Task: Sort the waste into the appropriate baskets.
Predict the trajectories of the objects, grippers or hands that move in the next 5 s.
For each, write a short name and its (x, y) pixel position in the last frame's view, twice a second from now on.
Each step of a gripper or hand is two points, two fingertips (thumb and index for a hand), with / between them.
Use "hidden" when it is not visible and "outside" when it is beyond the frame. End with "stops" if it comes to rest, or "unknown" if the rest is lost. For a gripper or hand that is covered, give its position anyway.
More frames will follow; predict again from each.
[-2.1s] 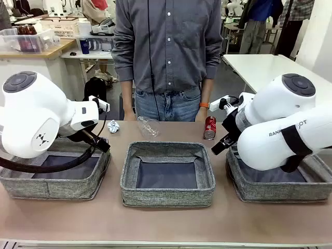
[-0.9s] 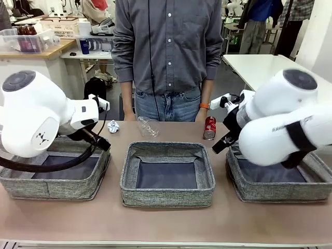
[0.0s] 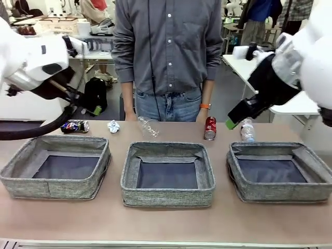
hand on the right: (196, 130)/(199, 138) (196, 130)/(198, 137) (197, 128)/(200, 135) (197, 113)/(203, 122) (197, 101)/(207, 112) stops
robot's left gripper: (96, 111)/(75, 99) (88, 108)/(77, 113) (71, 90)/(70, 108) (75, 95)/(72, 113) (72, 92)/(70, 111) stops
robot's right gripper: (251, 116)/(230, 124) (255, 120)/(242, 107) (272, 110)/(273, 78) (271, 114)/(271, 83) (272, 114)/(273, 83) (272, 113)/(272, 82) (268, 115)/(266, 86) (248, 125)/(229, 112) (240, 136)/(219, 130) (237, 133)/(217, 127) (231, 129)/(211, 125)

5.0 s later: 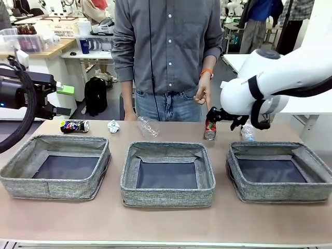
red soda can: (210, 128) (210, 128) (210, 128) (210, 128) (211, 129) (214, 129) (219, 128) (221, 127) (221, 131) (199, 109) (175, 79)
hand on the left: (136, 128)/(132, 135) (136, 127)/(132, 134) (135, 127)/(131, 134) (135, 127)/(131, 134) (135, 127)/(131, 134) (135, 127)/(131, 134) (134, 127)/(130, 134) (129, 128)/(125, 135) (121, 128)/(117, 135) (122, 128)/(118, 136) (131, 129)/(126, 136)
hand on the right: (196, 100)/(209, 114) (195, 99)/(208, 113) (194, 99)/(206, 112) (194, 99)/(206, 112) (194, 99)/(206, 112) (193, 98)/(205, 112) (193, 109)/(201, 120) (191, 126)/(194, 133) (182, 126)/(186, 134) (184, 128)/(187, 136) (189, 130)/(192, 138)
robot's right gripper: (231, 129)/(211, 125) (225, 126)/(207, 121) (222, 125)/(205, 120) (217, 129)/(206, 126) (214, 131)/(206, 129) (215, 131)/(207, 129) (224, 130)/(215, 128) (225, 131)/(214, 131) (224, 134)/(213, 133) (207, 113)/(195, 112) (181, 86)/(166, 86)

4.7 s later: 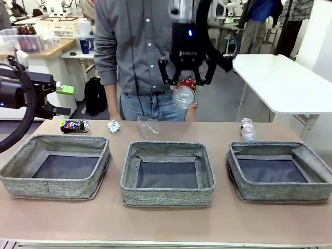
red soda can: (185, 93) (168, 70) (171, 53) (174, 36) (174, 35) (174, 35) (174, 35) (174, 35) (174, 35) (175, 41) (174, 81)
hand on the left: (122, 129)/(118, 136) (136, 129)/(132, 136) (138, 128)/(134, 135) (140, 127)/(136, 134) (135, 128)/(131, 135) stops
hand on the right: (185, 129)/(188, 136) (191, 131)/(194, 139) (195, 131)/(197, 139) (199, 132)/(201, 140) (191, 133)/(193, 140) (189, 131)/(192, 139) (181, 119)/(181, 128) (168, 108)/(170, 121) (167, 114)/(176, 130) stops
robot's right gripper: (194, 99)/(180, 98) (180, 76)/(164, 77) (188, 55)/(171, 57) (188, 46)/(172, 46) (188, 45)/(172, 46) (188, 45)/(172, 46) (188, 45)/(172, 46) (188, 45)/(172, 46) (188, 45)/(172, 46) (188, 46)/(172, 47) (179, 85)/(164, 86)

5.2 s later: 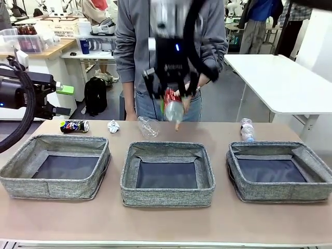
red soda can: (173, 105) (181, 161) (180, 159) (178, 164) (175, 174) (174, 178) stops
hand on the left: (137, 128)/(133, 135) (137, 128)/(133, 135) (137, 128)/(133, 135) (137, 128)/(132, 135) (136, 128)/(132, 135) (133, 128)/(129, 135) (122, 129)/(118, 136) (123, 130)/(119, 137) (130, 129)/(126, 136) (136, 126)/(132, 133) (132, 110)/(128, 117)
hand on the right: (167, 115)/(176, 131) (167, 115)/(176, 131) (166, 114)/(175, 130) (166, 114)/(175, 130) (167, 114)/(174, 129) (175, 116)/(179, 124) (187, 128)/(190, 135) (185, 129)/(188, 137) (190, 131)/(192, 139) (194, 132)/(197, 140) (193, 133)/(196, 140)
robot's right gripper: (179, 113)/(166, 114) (184, 161)/(172, 162) (183, 157)/(171, 158) (188, 156)/(167, 158) (192, 155)/(165, 156) (192, 131)/(167, 118) (240, 109)/(233, 73) (237, 114)/(228, 79) stops

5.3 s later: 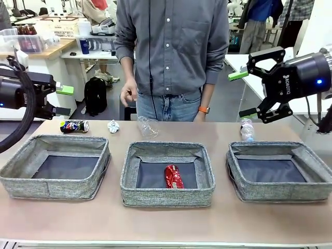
crumpled white paper ball: (114, 127) (114, 127) (114, 127) (114, 127) (114, 127) (114, 127) (113, 127) (111, 127) (111, 127) (110, 119) (96, 107)
hand on the left: (130, 101)/(127, 107) (128, 103)/(117, 114) (128, 104)/(117, 116) (128, 104)/(117, 116) (128, 104)/(117, 116) (128, 105)/(117, 116) (129, 106)/(118, 116) (129, 106)/(119, 116) (129, 106)/(119, 116) (128, 106)/(122, 116) (127, 116)/(123, 123)
hand on the right: (193, 133)/(195, 141) (192, 132)/(194, 140) (193, 132)/(195, 140) (193, 132)/(195, 140) (193, 132)/(196, 140) (194, 132)/(196, 140) (194, 132)/(196, 140) (194, 132)/(196, 140) (194, 132)/(196, 140) (191, 131)/(193, 139) (186, 131)/(188, 139)
robot's left gripper: (72, 93)/(70, 111) (72, 93)/(70, 111) (73, 93)/(70, 111) (96, 100)/(80, 102) (111, 119)/(94, 121) (123, 120)/(106, 124) (122, 124)/(106, 128) (113, 130)/(112, 130) (114, 129)/(111, 130) (113, 127)/(111, 127) (91, 105)/(88, 105)

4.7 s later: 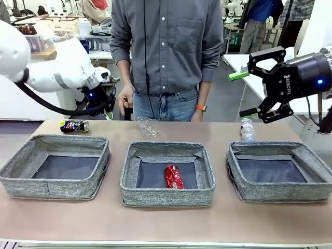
crumpled white paper ball: (109, 115) (87, 103) (75, 112) (77, 112) (97, 102) (154, 78) (163, 59) (168, 40) stops
hand on the left: (128, 106)/(123, 116) (127, 123)/(122, 129) (122, 128)/(118, 135) (123, 128)/(119, 135) (130, 128)/(125, 135) (139, 128)/(135, 135) (140, 128)/(136, 136) (139, 128)/(135, 135) (138, 128)/(134, 135) (138, 128)/(133, 135) (143, 110)/(144, 115)
hand on the right: (190, 131)/(192, 139) (183, 131)/(185, 139) (181, 131)/(183, 139) (181, 130)/(184, 138) (186, 132)/(188, 139) (193, 133)/(196, 141) (195, 133)/(197, 141) (194, 133)/(196, 141) stops
robot's left gripper: (110, 117)/(108, 117) (89, 106)/(87, 106) (78, 116)/(74, 118) (81, 119)/(77, 120) (104, 105)/(100, 106) (160, 86)/(155, 86) (168, 65)/(163, 64) (174, 46)/(169, 46) stops

